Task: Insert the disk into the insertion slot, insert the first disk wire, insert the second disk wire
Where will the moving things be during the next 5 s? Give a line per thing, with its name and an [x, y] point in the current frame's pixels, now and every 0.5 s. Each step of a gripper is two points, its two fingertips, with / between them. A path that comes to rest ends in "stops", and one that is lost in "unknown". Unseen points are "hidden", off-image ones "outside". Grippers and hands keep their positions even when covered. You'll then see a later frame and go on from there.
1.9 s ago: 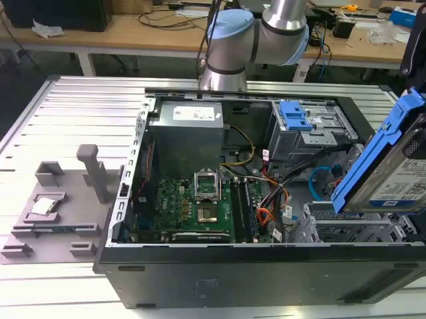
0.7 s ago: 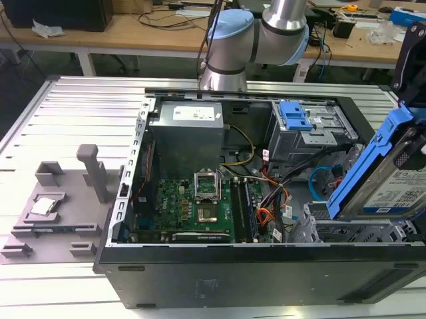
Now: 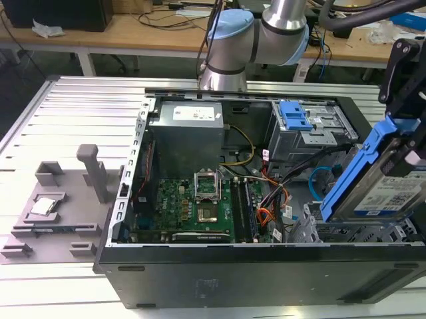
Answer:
hard disk in blue caddy: [392, 175] [384, 172] [378, 172] [375, 174] [370, 179] [366, 185] [361, 191] [360, 192] [350, 208] [339, 225] [339, 225]
gripper: [384, 147]/[397, 165] [376, 145]/[387, 162] [370, 146]/[381, 163] [367, 150]/[377, 166] [362, 156]/[372, 172] [358, 162]/[367, 178] [354, 167]/[363, 183] [353, 170]/[362, 185] [352, 169]/[362, 186] [352, 168]/[363, 188] [354, 174]/[359, 182]

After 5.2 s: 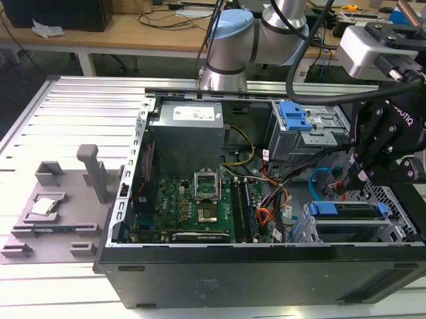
gripper: [356, 177]/[357, 178] [356, 178]/[357, 178] [356, 178]/[356, 178] [356, 178]/[356, 179] [360, 179]/[360, 180] [362, 182]/[363, 182] [363, 184]/[363, 184] [363, 184]/[363, 184] [363, 184]/[363, 184] [361, 180]/[366, 188] [360, 175]/[367, 186]

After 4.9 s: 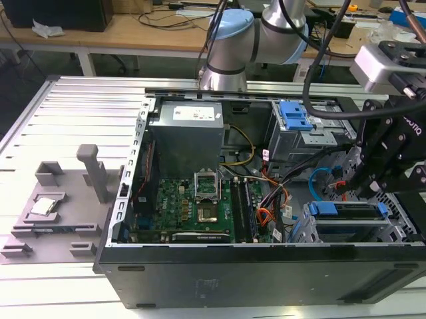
red and orange power cable: [339, 187] [339, 187] [339, 187] [340, 187] [340, 187] [340, 187] [341, 188] [345, 191] stops
gripper: [361, 176]/[367, 187] [361, 171]/[367, 182] [359, 174]/[364, 184] [356, 175]/[361, 185] [355, 174]/[361, 185] [357, 178]/[359, 181] [360, 181]/[362, 185] [365, 186]/[367, 190] [365, 189]/[367, 192] [365, 191]/[367, 194] [365, 192]/[367, 196]

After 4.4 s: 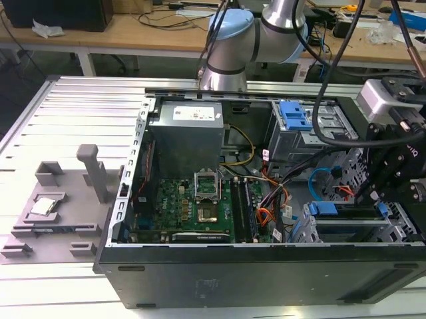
gripper: [365, 190]/[367, 194] [365, 192]/[367, 195] [364, 194]/[366, 198] [364, 196]/[366, 199] [363, 196]/[365, 200] [366, 190]/[370, 198] [370, 184]/[375, 192] [376, 183]/[376, 183] stops

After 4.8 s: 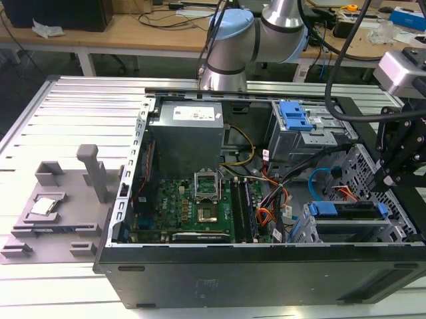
gripper: [378, 181]/[378, 181] [376, 177]/[380, 185] [375, 172]/[384, 187] [374, 170]/[382, 184] [364, 170]/[372, 185] [356, 170]/[364, 185] [348, 170]/[355, 185] [342, 170]/[350, 185] [340, 170]/[347, 185] [338, 167]/[345, 181] [335, 162]/[342, 176]

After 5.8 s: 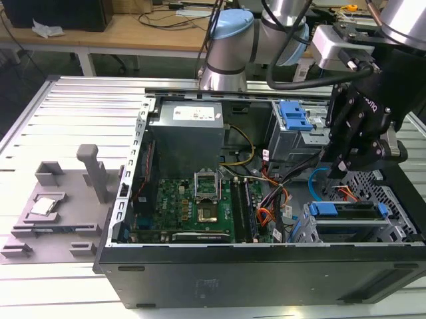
gripper: [333, 157]/[339, 171] [331, 158]/[340, 171] [332, 156]/[341, 169] [333, 159]/[342, 172] [333, 160]/[342, 173] [335, 164]/[339, 170] [337, 167]/[337, 167] [337, 167]/[337, 167] [336, 165]/[339, 169] stops

